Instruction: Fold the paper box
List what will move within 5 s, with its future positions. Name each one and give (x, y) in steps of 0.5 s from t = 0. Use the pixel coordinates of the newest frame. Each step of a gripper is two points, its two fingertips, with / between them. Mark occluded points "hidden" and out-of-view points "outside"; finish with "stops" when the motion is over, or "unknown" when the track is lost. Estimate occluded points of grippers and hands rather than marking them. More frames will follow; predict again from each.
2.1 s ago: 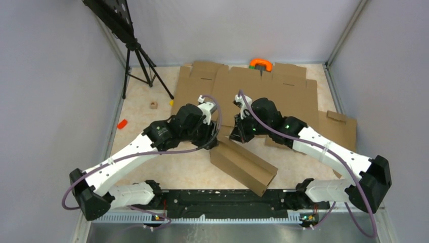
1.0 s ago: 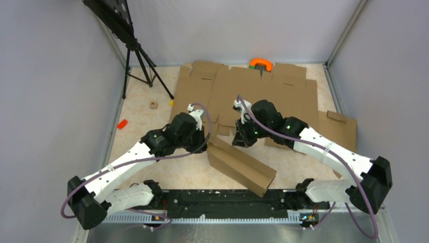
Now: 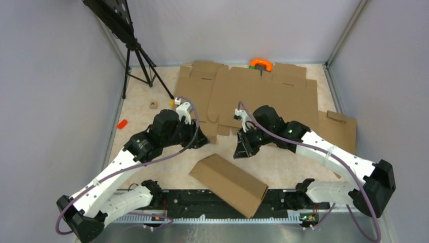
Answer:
folded brown cardboard box: (229, 185) (217, 201) (217, 201) (217, 200) (212, 182) (217, 171) (217, 171) (217, 170) (219, 167) stops
robot's left gripper: (203, 139)/(209, 140) (202, 143)/(211, 144) (196, 159)/(206, 160) (199, 168)/(208, 168) (208, 153)/(216, 153) (201, 137)/(212, 138) (187, 168)/(187, 168) (182, 177)/(182, 177) (183, 174)/(183, 174) (185, 174)/(185, 174) (188, 173)/(188, 173)
robot's right gripper: (234, 156)/(235, 155) (229, 164)/(241, 152) (244, 194)/(258, 185) (245, 207)/(259, 205) (243, 177)/(251, 178) (242, 155)/(257, 152) (229, 138)/(240, 134) (216, 139)/(227, 134) (210, 144)/(220, 138) stops

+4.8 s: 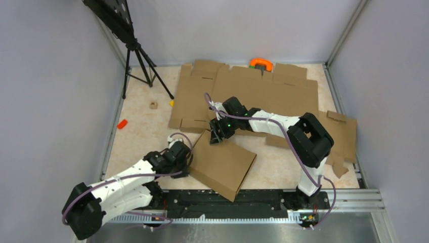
robot's left gripper: (187, 174)/(187, 174) (191, 172)/(191, 172) (185, 169)/(185, 169) (179, 169)/(179, 169) (178, 165)/(178, 165) (180, 167)/(180, 167) (183, 165)/(183, 165) (185, 160)/(185, 160) (179, 167)/(179, 167) (180, 178)/(180, 178) (184, 174)/(184, 174)

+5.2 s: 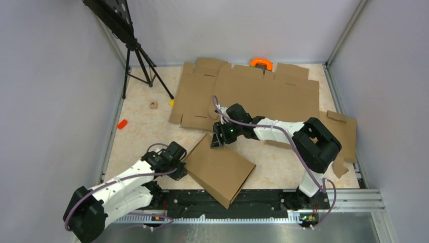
folded brown cardboard box: (219, 171) (220, 169) (222, 168) (222, 168) (220, 165) (217, 158) stops
robot's left gripper: (185, 172)/(185, 172) (187, 167)/(187, 167) (185, 156)/(185, 156) (198, 148)/(198, 148) (202, 154)/(202, 154) (198, 148)/(198, 148) (204, 152)/(204, 152) (216, 182)/(216, 182) (223, 185)/(223, 185) (226, 184)/(226, 184) (226, 183)/(226, 183)
robot's right gripper: (211, 148)/(218, 145) (211, 145)/(221, 142) (225, 148)/(239, 140) (226, 181)/(226, 181) (225, 196)/(225, 196) (230, 180)/(230, 180) (236, 162)/(236, 162) (242, 139)/(242, 139) (237, 139)/(237, 139) (231, 139)/(231, 139) (232, 136)/(232, 136)

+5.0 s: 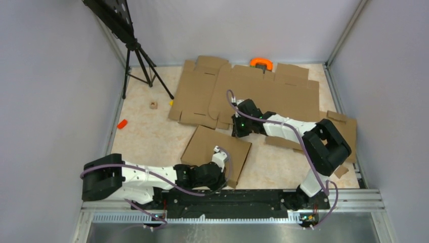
folded brown cardboard box: (217, 156) (211, 156) (210, 156) (174, 148) (141, 141) (128, 138) stops
robot's left gripper: (226, 183)/(226, 183) (216, 172)/(216, 172) (199, 144)/(199, 144) (187, 137)/(188, 137) (177, 138)/(177, 138) (190, 145)/(191, 145) (193, 148)/(194, 148) (185, 137)/(203, 135) (159, 118)/(176, 114) (145, 117)/(164, 112) (147, 117)/(165, 113)
robot's right gripper: (232, 136)/(232, 136) (232, 130)/(242, 128) (243, 154)/(257, 154) (208, 154)/(219, 155) (192, 133)/(202, 133) (232, 135)/(245, 133) (251, 143)/(267, 142) (272, 127)/(293, 131) (291, 127)/(310, 131) (293, 121)/(312, 125) (292, 114)/(312, 118)

